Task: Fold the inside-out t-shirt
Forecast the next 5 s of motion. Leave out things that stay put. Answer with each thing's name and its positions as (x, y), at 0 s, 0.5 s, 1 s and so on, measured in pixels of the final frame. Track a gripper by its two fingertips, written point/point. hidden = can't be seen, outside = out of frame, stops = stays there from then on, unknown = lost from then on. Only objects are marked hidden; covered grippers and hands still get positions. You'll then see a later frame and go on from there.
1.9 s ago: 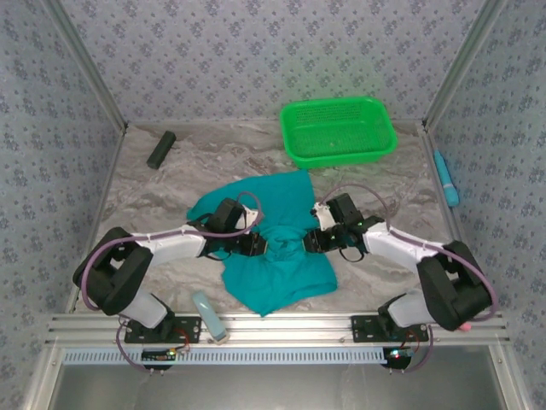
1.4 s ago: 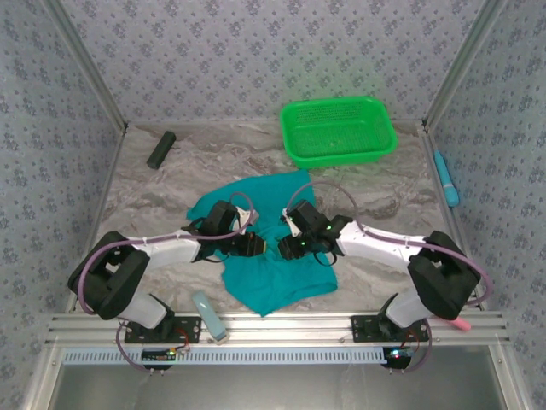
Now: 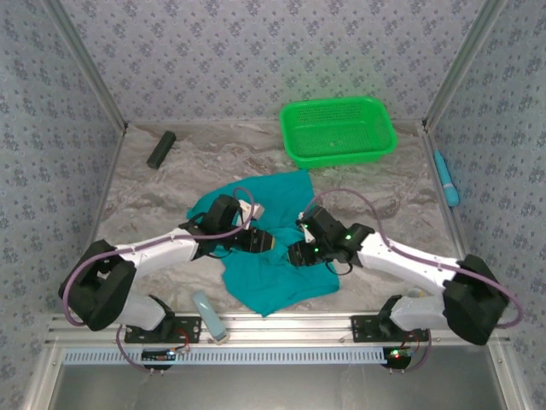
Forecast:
robot's left gripper: (266, 242)/(274, 243) (263, 233)/(270, 232) (263, 228)/(270, 228) (270, 232)/(277, 235) (275, 237)/(281, 239) (266, 228)/(266, 228) (268, 224)/(272, 226) (279, 247)/(282, 248) (270, 235)/(271, 236) (266, 231)/(267, 231) (265, 227)/(268, 228)
robot's right gripper: (292, 257)/(303, 255) (297, 242)/(297, 242) (324, 255)/(332, 255) (308, 260)/(319, 258) (303, 263)/(303, 263) (297, 284)/(297, 284) (313, 266)/(324, 267) (296, 279)/(307, 274) (291, 290)/(291, 289) (299, 265)/(310, 257) (297, 269)/(312, 273)

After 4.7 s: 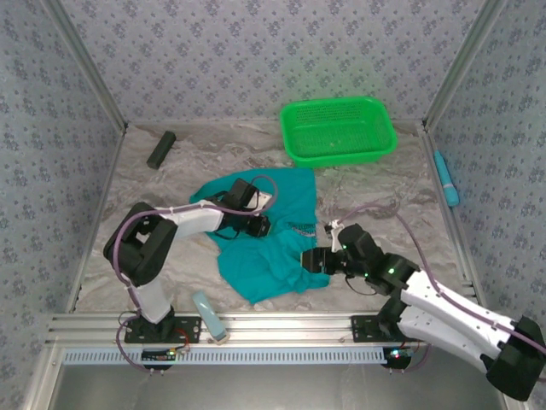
robot's left gripper: (266, 229)/(268, 229) (265, 229)/(270, 231) (275, 238)/(279, 239) (276, 241)/(280, 242) (276, 242)/(281, 243) (277, 242)/(282, 243) (278, 242)/(282, 243) (278, 242)/(282, 243) (278, 242)/(282, 243) (278, 242)/(282, 243) (288, 248)/(292, 251)
robot's right gripper: (302, 258)/(316, 257) (294, 270)/(308, 275) (291, 267)/(307, 278) (286, 259)/(302, 272) (285, 257)/(296, 266) (284, 233)/(292, 239) (296, 256)/(309, 266) (299, 246)/(312, 260) (303, 240)/(308, 249) (315, 245)/(315, 246) (335, 238)/(337, 249)

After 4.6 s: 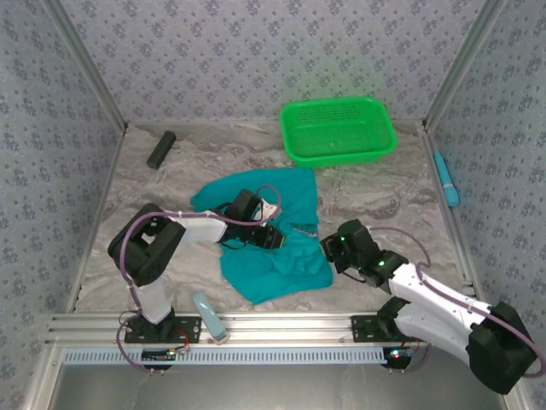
teal t-shirt: (266, 231) (267, 232) (268, 232) (268, 232) (269, 232) (269, 232) (267, 230) (264, 223) stops
robot's left gripper: (278, 242)/(282, 243) (290, 249)/(295, 252) (292, 258)/(295, 262) (291, 256)/(294, 261) (290, 257)/(293, 262) (286, 250)/(289, 255) (279, 236)/(284, 240) (273, 226)/(279, 229) (301, 230)/(306, 241) (312, 260)/(315, 275) (330, 261)/(332, 269)
robot's right gripper: (321, 244)/(321, 245) (332, 241)/(337, 256) (317, 249)/(323, 259) (314, 252)/(315, 253) (327, 235)/(327, 235) (315, 246)/(328, 255) (302, 266)/(311, 267) (295, 288)/(300, 287) (328, 248)/(344, 257) (342, 251)/(356, 266) (350, 246)/(361, 262)

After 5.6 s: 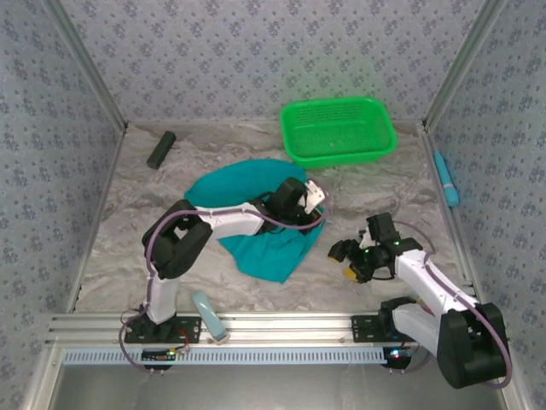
teal t-shirt: (259, 215) (260, 213) (260, 211) (263, 214) (266, 217) (269, 220) (270, 222) (272, 225) stops
robot's left gripper: (322, 218)/(322, 219) (327, 211)/(327, 211) (326, 197)/(326, 197) (270, 47)/(270, 47) (239, 168)/(242, 168) (206, 234)/(219, 232) (237, 211)/(250, 208) (224, 224)/(233, 221) (263, 223)/(275, 224) (256, 218)/(257, 218) (266, 226)/(278, 230)
robot's right gripper: (329, 258)/(343, 272) (294, 260)/(309, 266) (292, 259)/(293, 259) (315, 111)/(315, 111) (301, 185)/(302, 185) (303, 247)/(312, 239) (288, 248)/(298, 246) (294, 255)/(307, 253) (288, 237)/(291, 236) (291, 231)/(291, 231) (286, 235)/(294, 234)

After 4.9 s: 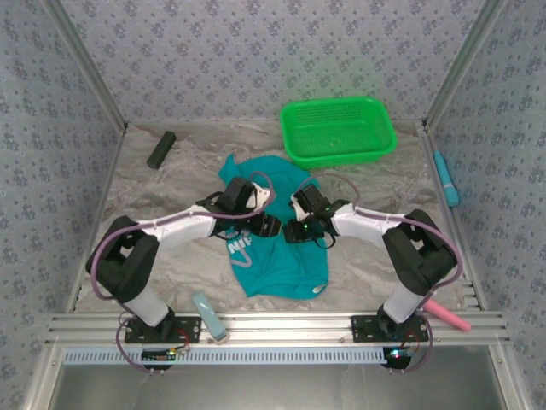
teal t-shirt: (274, 227) (270, 225) (268, 224) (269, 225) (270, 227) (270, 230) (270, 233) (270, 236) (270, 236) (270, 238) (273, 241)
robot's left gripper: (268, 224)/(279, 228) (258, 223)/(258, 223) (245, 229)/(257, 230) (264, 224)/(271, 227) (270, 221)/(271, 221) (271, 228)/(272, 228) (260, 233)/(271, 235) (254, 237)/(267, 246) (275, 234)/(278, 239) (277, 245)/(277, 245) (280, 245)/(280, 245)
robot's right gripper: (287, 237)/(296, 236) (285, 236)/(286, 236) (284, 242)/(284, 241) (293, 226)/(295, 222) (281, 224)/(287, 216) (281, 235)/(287, 228) (275, 227)/(275, 227) (277, 235)/(277, 234) (279, 237)/(280, 235) (298, 228)/(304, 220) (288, 253)/(290, 239)

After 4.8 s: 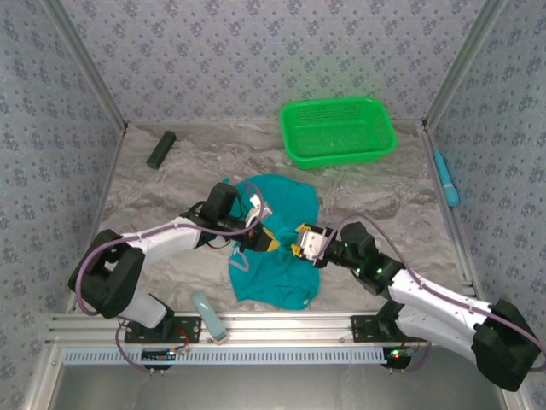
robot's left gripper: (278, 245)/(278, 245) (280, 245)/(280, 245) (277, 239)/(278, 241) (263, 230)/(267, 232) (256, 229)/(265, 241) (288, 236)/(288, 237) (283, 243)/(283, 243) (286, 239)/(286, 239) (282, 237)/(284, 237) (274, 242)/(278, 244) (283, 245)/(283, 245)
robot's right gripper: (293, 245)/(297, 231) (288, 255)/(288, 242) (287, 246)/(287, 245) (275, 222)/(275, 221) (283, 230)/(283, 229) (286, 232)/(286, 232) (296, 248)/(300, 239) (284, 247)/(290, 236) (290, 237)/(290, 237) (300, 233)/(300, 233) (291, 243)/(291, 242)

